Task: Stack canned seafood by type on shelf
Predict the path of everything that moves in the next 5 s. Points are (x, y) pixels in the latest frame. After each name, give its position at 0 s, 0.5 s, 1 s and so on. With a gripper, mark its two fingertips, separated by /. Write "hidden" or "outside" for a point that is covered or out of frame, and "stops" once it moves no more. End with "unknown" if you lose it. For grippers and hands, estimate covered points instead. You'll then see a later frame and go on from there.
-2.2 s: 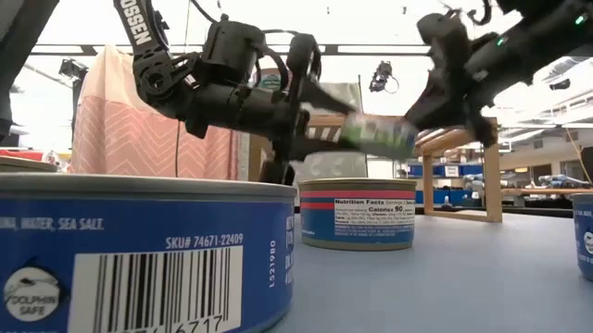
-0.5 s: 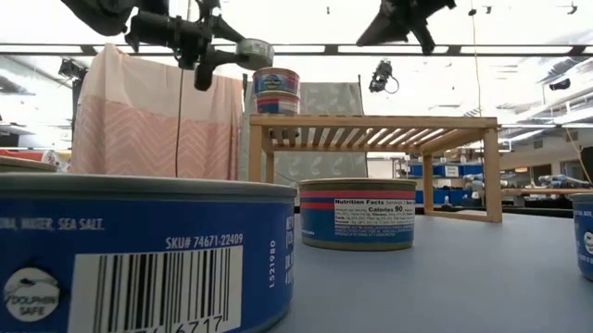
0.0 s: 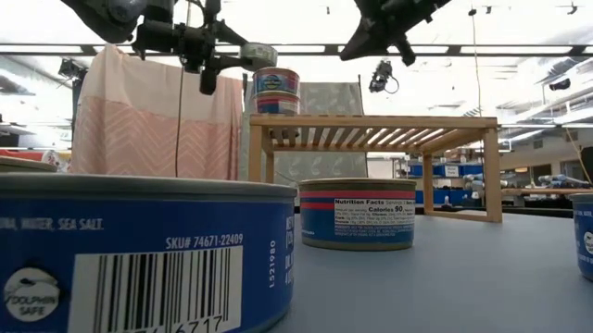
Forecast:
green and white can: (258, 56) (270, 60) (270, 57) (270, 57) (271, 57) (271, 54) (272, 56) (272, 61) stops
robot's left gripper: (254, 61)/(254, 47) (262, 65)/(264, 50) (262, 61)/(263, 46) stops
robot's right gripper: (341, 59)/(341, 59) (333, 62)/(333, 62) (332, 61)/(335, 64) (330, 59)/(337, 65) (325, 50)/(332, 59) (324, 50)/(332, 58) (323, 49)/(330, 57) (317, 25)/(324, 35) (279, 7)/(286, 14) (275, 29)/(282, 32) (277, 32)/(284, 35)

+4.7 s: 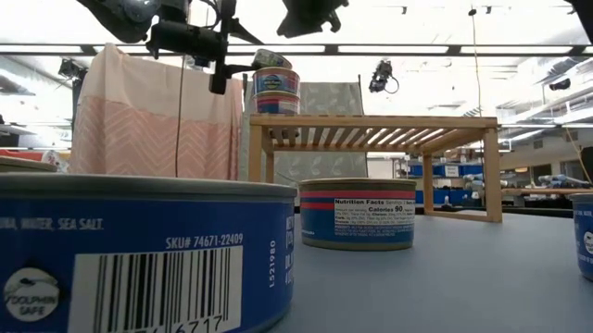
green and white can: (272, 63) (272, 63) (280, 63) (286, 65) stops
robot's left gripper: (261, 68)/(264, 44) (261, 68)/(264, 45) (274, 59)/(277, 34) (266, 62)/(270, 41) (254, 59)/(258, 38) (227, 4)/outside outside outside outside outside (180, 37)/(184, 8)
robot's right gripper: (279, 33)/(286, 35) (276, 31)/(283, 34) (275, 31)/(282, 34) (281, 40)/(287, 43) (281, 43)/(287, 46) outside outside outside outside (458, 209)/(455, 207) (284, 173)/(287, 177)

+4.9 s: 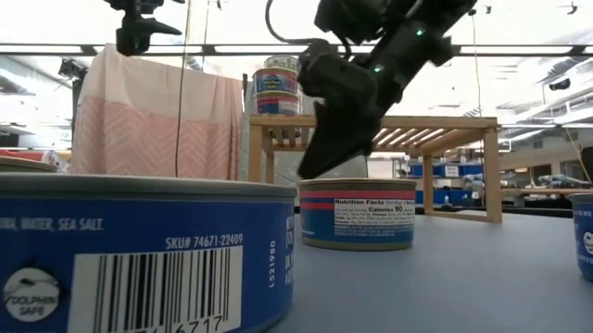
robot's left gripper: (182, 33)/(185, 4) (182, 33)/(185, 3) (184, 35)/(188, 5) (188, 43)/(194, 13) (189, 64)/(196, 34) (189, 120)/(198, 86) (192, 146)/(205, 111) (203, 167)/(219, 132) (210, 172)/(226, 136) (207, 178)/(224, 142) (229, 202)/(248, 165)
robot's right gripper: (301, 174)/(304, 177) (342, 144)/(344, 145) (352, 199)/(353, 199) (263, 173)/(264, 173) (274, 177)/(274, 177) (300, 200)/(300, 200) (314, 219)/(314, 219) (314, 229)/(314, 229) (316, 233)/(316, 233) stops

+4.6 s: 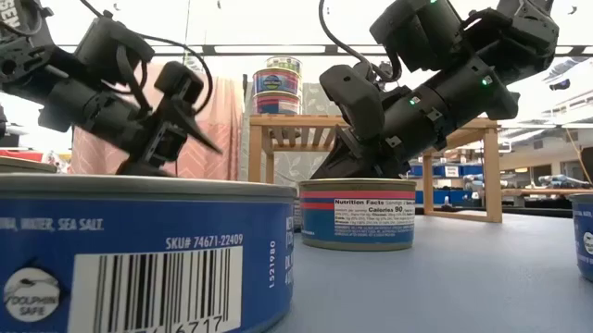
green and white can: (276, 211) (276, 211) (276, 211) (276, 211) (276, 211) (276, 211) (276, 211) (276, 209) (277, 202) (277, 194) (291, 76)
robot's left gripper: (202, 190)/(221, 154) (234, 206)/(254, 169) (231, 218)/(252, 181) (234, 217)/(255, 178) (236, 213)/(257, 173) (221, 232)/(253, 174) (229, 240)/(266, 186) (257, 246)/(297, 194) (272, 217)/(290, 192) (279, 199)/(293, 178) (287, 93)/(295, 68)
robot's right gripper: (318, 231)/(318, 231) (319, 231)/(319, 231) (318, 231)/(318, 231) (318, 231)/(318, 231) (316, 231)/(316, 231) (316, 231)/(316, 231) (318, 230)/(318, 230) (318, 230)/(318, 230) (320, 232)/(320, 232) (325, 225)/(325, 225) (346, 140)/(346, 140)

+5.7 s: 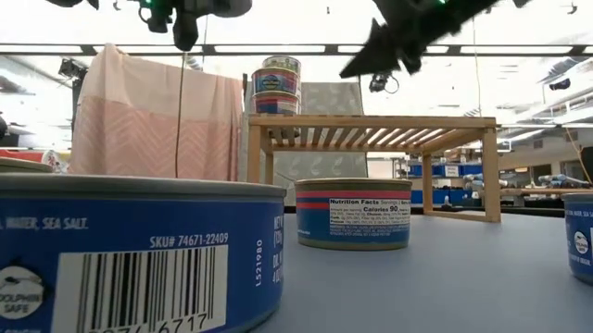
green and white can: (227, 1) (257, 30) (264, 41) (270, 45) (274, 49) (277, 53) stops
robot's left gripper: (231, 6)/outside (254, 39)/(257, 27) (261, 48)/(264, 36) (267, 53)/(270, 41) (269, 46)/(273, 27) (273, 61)/(278, 43) (275, 58)/(279, 39) (275, 57)/(279, 37) (274, 59)/(279, 31) (274, 57)/(278, 27) (274, 55)/(278, 25)
robot's right gripper: (341, 78)/(341, 78) (330, 41)/(330, 41) (331, 39)/(331, 39) (330, 38)/(330, 38) (329, 38)/(331, 38) (324, 25)/(327, 26) (313, 9)/(327, 13) (281, 12)/(297, 13) (275, 26)/(290, 25) (273, 26)/(288, 26) (280, 35)/(294, 34)

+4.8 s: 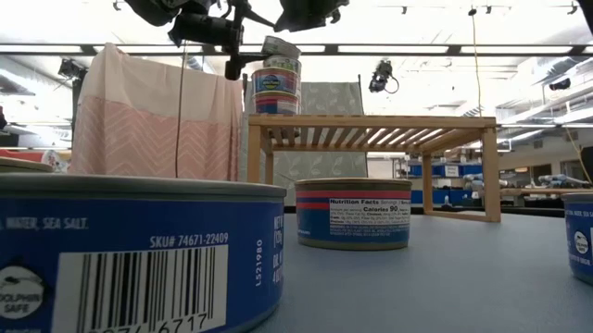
robot's left gripper: (274, 57)/(278, 27) (274, 55)/(277, 25) (274, 51)/(275, 20) (271, 51)/(272, 21) (272, 49)/(273, 19) (275, 46)/(276, 15) (281, 40)/(282, 8) (274, 44)/(274, 13) (272, 45)/(272, 14) (269, 54)/(270, 24) (259, 56)/(259, 26)
robot's right gripper: (276, 30)/(290, 30) (286, 48)/(299, 47) (287, 52)/(299, 51) (287, 51)/(300, 50) (289, 32)/(303, 32) (290, 35)/(303, 35) (288, 29)/(301, 30) stops

